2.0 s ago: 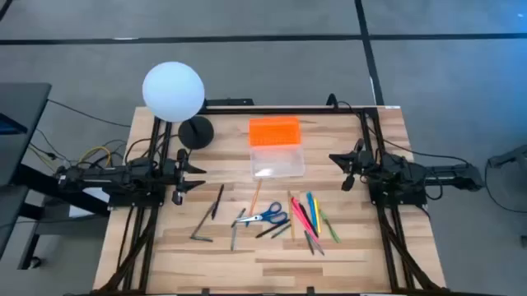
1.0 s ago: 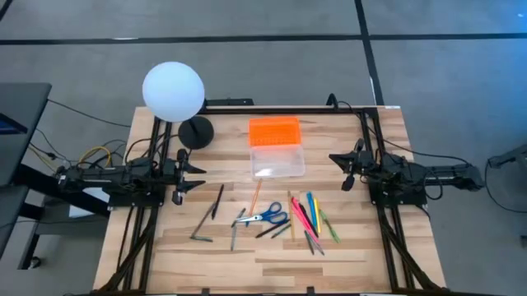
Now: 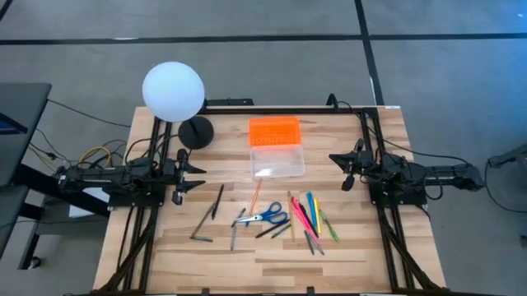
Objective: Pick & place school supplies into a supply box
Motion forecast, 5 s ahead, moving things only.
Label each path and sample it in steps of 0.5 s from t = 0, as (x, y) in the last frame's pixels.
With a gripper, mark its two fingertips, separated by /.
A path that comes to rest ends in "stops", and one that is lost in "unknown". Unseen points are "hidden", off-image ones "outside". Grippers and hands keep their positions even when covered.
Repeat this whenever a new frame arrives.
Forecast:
robot's left gripper: (206, 172)/(206, 181) (206, 172)/(206, 181) (206, 172)/(206, 181) (206, 169)/(206, 178) (205, 168)/(205, 176) (206, 169)/(206, 177) (188, 168)/(187, 179) (184, 159)/(184, 170) (234, 184)/(233, 194) (219, 203)/(221, 211) (205, 210)/(207, 218)
robot's right gripper: (329, 156)/(329, 156) (329, 156)/(329, 156) (329, 156)/(329, 156) (329, 156)/(329, 156) (329, 156)/(329, 156) (330, 154)/(330, 154) (351, 152)/(351, 152) (343, 150)/(343, 150) (308, 163)/(308, 163) (320, 187)/(320, 187) (321, 188)/(321, 188)

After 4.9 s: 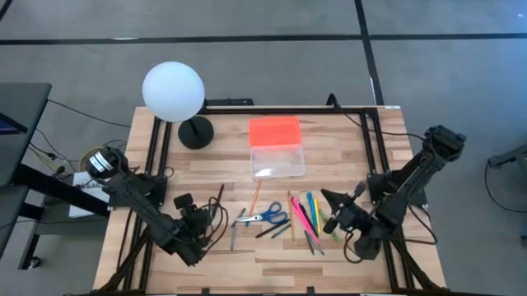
gray pen: (203, 220) (203, 220) hidden hidden hidden hidden hidden hidden (271, 159) (273, 163) (274, 166)
black pen: (217, 201) (217, 201) (224, 203) (230, 205) stops
robot's left gripper: (202, 210)/(205, 218) (201, 211)/(205, 218) (203, 213)/(206, 220) (204, 215)/(204, 216) (204, 215)/(204, 215) (207, 207)/(207, 207) (235, 182)/(235, 182) (265, 162)/(265, 162) (278, 156)/(278, 156) (277, 156)/(278, 160) (271, 170)/(271, 176)
robot's right gripper: (321, 189)/(321, 189) (321, 188)/(321, 188) (320, 191)/(320, 191) (319, 191)/(319, 191) (319, 191)/(319, 191) (319, 191)/(319, 191) (319, 191)/(319, 191) (319, 189)/(319, 189) (315, 185)/(315, 185) (314, 187)/(314, 187) (311, 210)/(311, 210)

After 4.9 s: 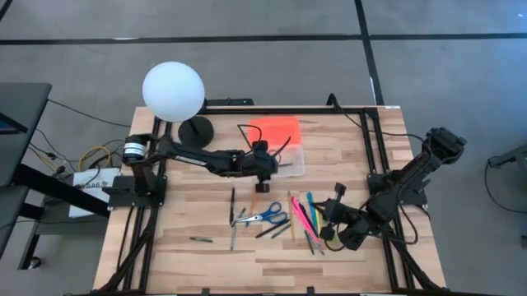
green pen: (329, 226) (329, 226) (329, 226) hidden hidden hidden hidden (318, 191) (287, 166) (280, 159) (280, 155)
robot's left gripper: (275, 163)/(276, 170) (251, 176)/(252, 182) (233, 183)/(234, 189) (232, 185)/(233, 191) stops
robot's right gripper: (310, 205)/(310, 205) (316, 211)/(316, 210) (320, 219)/(323, 214) (327, 225)/(330, 222) (332, 223)/(333, 222) (330, 212)/(330, 212) (331, 201)/(331, 200) (315, 188)/(315, 187) (283, 165)/(283, 165) (279, 158)/(279, 157) (281, 156)/(282, 154)

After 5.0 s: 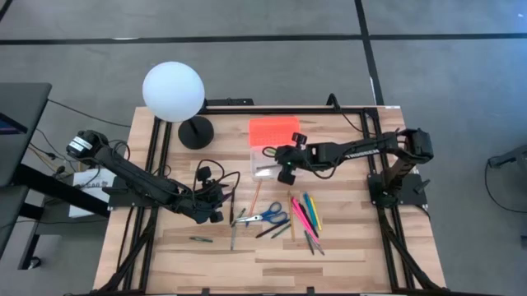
robot's left gripper: (229, 186)/(231, 192) (229, 191)/(231, 197) (231, 193)/(234, 198) (234, 193)/(237, 198) (231, 193)/(236, 200) (230, 197)/(235, 205) (220, 203)/(223, 209) (217, 206)/(217, 209) stops
robot's right gripper: (281, 156)/(282, 154) (276, 159)/(278, 153) (281, 167)/(283, 161) (308, 173)/(312, 168) (323, 191)/(327, 184) (325, 200)/(329, 193) stops

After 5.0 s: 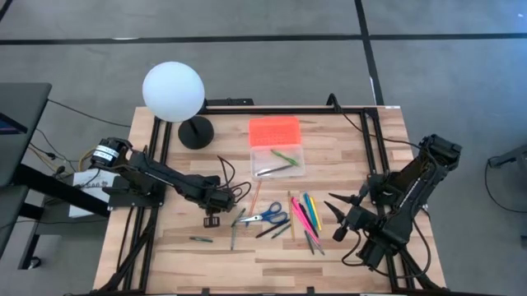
black pen: hidden hidden hidden hidden (250, 187) (266, 164) (272, 158) (274, 163) stops
robot's left gripper: (215, 206)/(215, 207) (218, 204)/(218, 205) (220, 203)/(220, 204) (227, 199)/(227, 200) (248, 184)/(249, 184) (269, 157)/(269, 158) (275, 155)/(275, 156) (273, 154)/(274, 159) (264, 178)/(263, 185) (244, 198)/(244, 204) (238, 202)/(238, 208)
robot's right gripper: (325, 200)/(329, 194) (325, 201)/(328, 194) (325, 201)/(328, 194) (325, 201)/(328, 194) (325, 201)/(328, 194) (325, 201)/(328, 194) (324, 198)/(327, 192) (321, 189)/(325, 183) (316, 195)/(320, 190) (312, 205)/(316, 200) (314, 211)/(318, 207)

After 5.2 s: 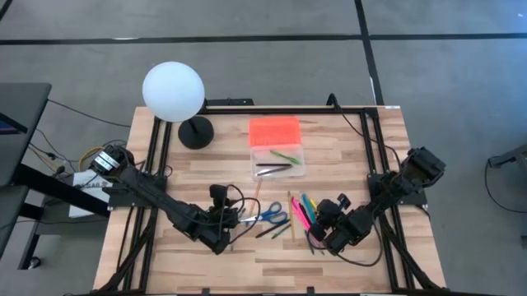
yellow marker: (318, 213) (318, 212) (318, 211) (318, 211) (322, 197) (306, 179) (280, 165) (281, 161) (279, 166) stops
robot's left gripper: (237, 201)/(238, 207) (237, 201)/(238, 207) (235, 202)/(235, 208) (233, 201)/(234, 207) (229, 197)/(230, 204) (226, 196)/(227, 202) (219, 193)/(221, 199) (220, 193)/(221, 199) (223, 199)/(224, 205) (236, 211)/(237, 218) (257, 212)/(256, 219)
robot's right gripper: (315, 212)/(318, 208) (318, 212)/(322, 208) (320, 209)/(321, 209) (320, 205)/(320, 204) (322, 195)/(322, 195) (305, 178)/(305, 178) (278, 161)/(279, 161) (279, 154)/(280, 152) (276, 155)/(279, 149) (277, 169)/(279, 163) (297, 189)/(299, 183)

